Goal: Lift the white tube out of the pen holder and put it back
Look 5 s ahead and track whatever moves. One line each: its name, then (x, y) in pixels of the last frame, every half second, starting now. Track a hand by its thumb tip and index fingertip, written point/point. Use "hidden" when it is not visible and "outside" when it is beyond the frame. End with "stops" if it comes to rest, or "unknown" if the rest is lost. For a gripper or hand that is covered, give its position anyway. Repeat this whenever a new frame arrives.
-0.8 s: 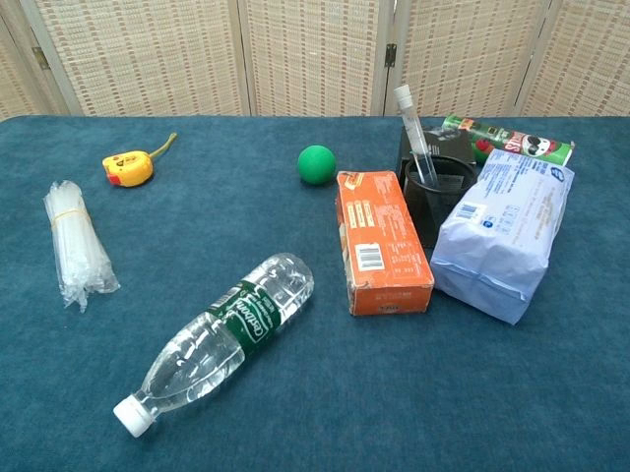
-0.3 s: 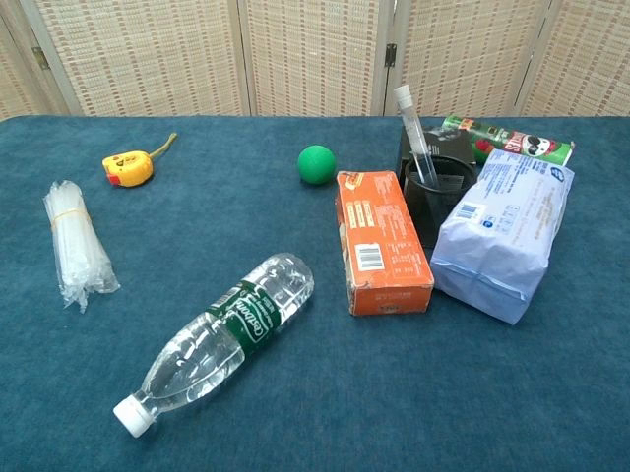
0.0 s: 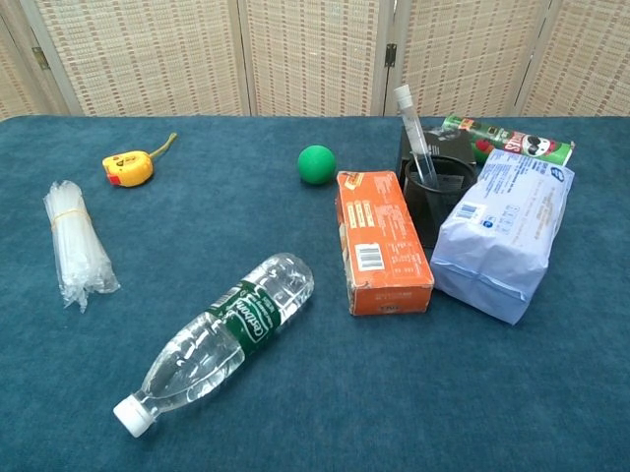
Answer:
clear test tube with white cap: (422, 160) (422, 160) (422, 160) (422, 160) (422, 160) (420, 160) (420, 153) (439, 119) (480, 71) (487, 43) (486, 51)
robot hand with orange fingertips: outside (584, 133)/(555, 98) (481, 128)/(463, 106) (438, 132)/(425, 117) (424, 135)/(416, 122) (414, 138)/(409, 121) (414, 132)/(408, 116) (442, 96)/(432, 84) (492, 40)/(479, 26) (506, 6)/(494, 0) (502, 18)/(489, 12)

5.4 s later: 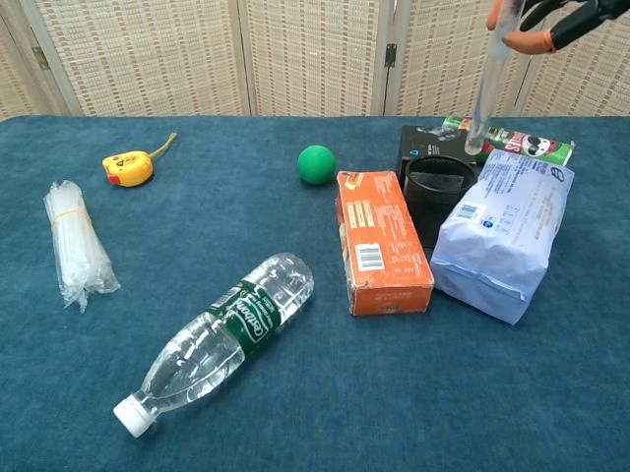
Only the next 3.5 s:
clear test tube with white cap: (495, 68) (491, 56) (499, 70) (479, 74) (462, 87) (450, 119) (443, 154) (439, 162)
robot hand with orange fingertips: (505, 39)/(489, 26) (508, 14)/(493, 3) (510, 42)/(495, 29) (488, 42)/(474, 30) (468, 60)/(455, 49) (456, 97)/(444, 86) (454, 131)/(435, 113) (493, 118)/(475, 44)

